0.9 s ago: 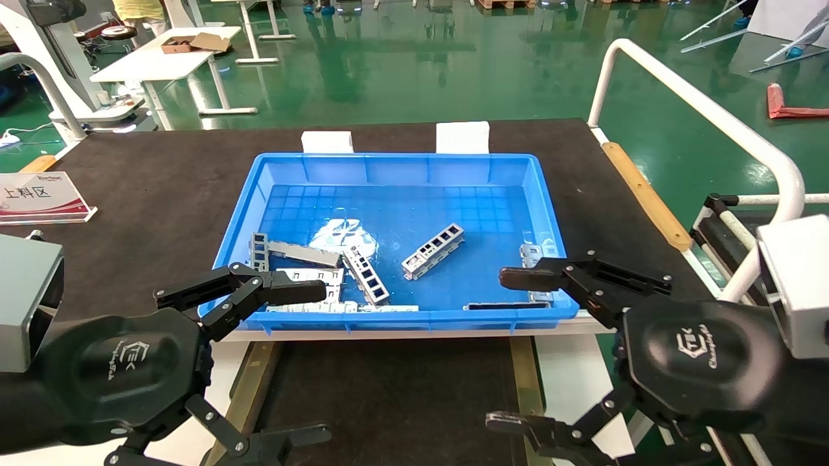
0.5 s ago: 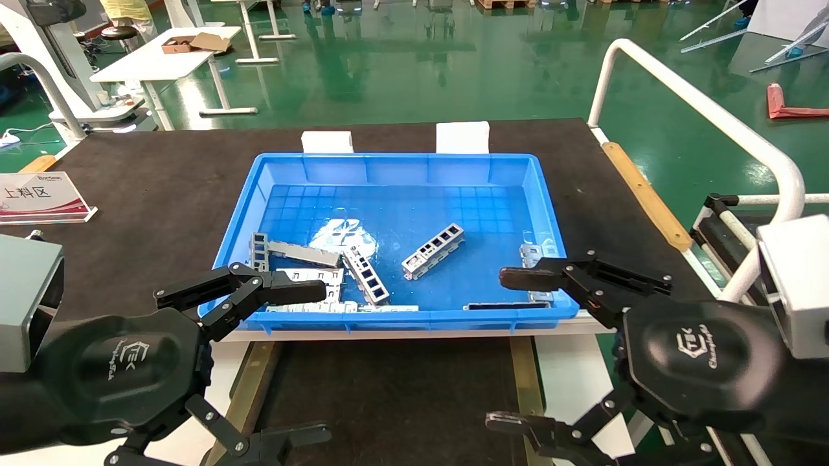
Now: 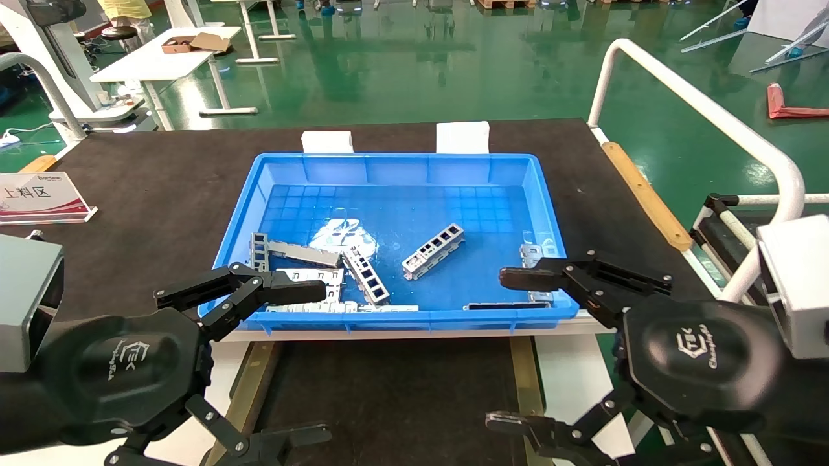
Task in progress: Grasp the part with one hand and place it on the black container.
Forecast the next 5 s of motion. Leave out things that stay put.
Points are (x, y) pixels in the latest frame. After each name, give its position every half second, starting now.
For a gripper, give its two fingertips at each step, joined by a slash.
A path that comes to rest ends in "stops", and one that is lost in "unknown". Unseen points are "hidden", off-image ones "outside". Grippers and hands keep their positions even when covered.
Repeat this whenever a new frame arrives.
slotted silver metal part: (433, 251) (433, 251) (433, 251) (433, 251) (433, 251) (433, 251) (433, 251) (432, 251) (431, 248) (432, 242) (442, 228)
robot's left gripper: (277, 417)/(284, 297) (283, 404)/(287, 291) (334, 344)/(322, 261) (384, 278)/(361, 223) (416, 229)/(387, 189) (436, 242)/(407, 205) (431, 258)/(402, 224) (429, 262)/(402, 233) (427, 259)/(409, 241) (431, 238)/(423, 231) (440, 205)/(433, 198)
robot's right gripper: (506, 401)/(512, 291) (506, 401)/(512, 291) (506, 401)/(512, 291) (506, 401)/(512, 291) (506, 401)/(512, 291) (506, 401)/(512, 291) (506, 401)/(512, 291) (501, 394)/(507, 295) (491, 372)/(496, 309) (486, 348)/(488, 329) (486, 341)/(487, 336)

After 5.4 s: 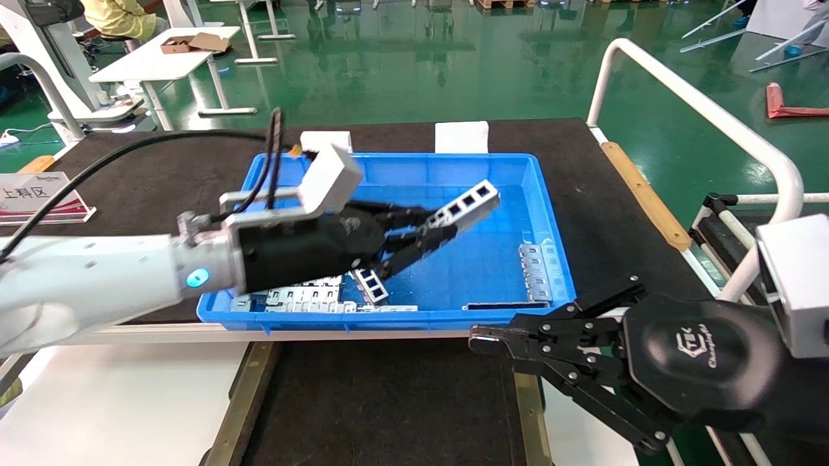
slotted silver metal part: (451, 217) (428, 312) (408, 386) (406, 381) (406, 384) (403, 390) stops
robot's left gripper: (431, 233)/(424, 224) (407, 344)/(402, 333) (394, 395)/(388, 388) (400, 389)/(392, 386) (404, 393)/(395, 391) (400, 397)/(391, 397) (400, 403)/(391, 404) (403, 402)/(385, 401) (415, 408)/(381, 399) (421, 431)/(384, 406) (406, 441)/(374, 399)
robot's right gripper: (486, 341)/(487, 336) (486, 341)/(487, 336) (486, 341)/(487, 336) (486, 341)/(487, 336) (486, 341)/(487, 336) (486, 341)/(487, 336) (486, 343)/(487, 334) (487, 358)/(491, 321) (495, 383)/(501, 302) (504, 399)/(510, 292) (506, 401)/(512, 291)

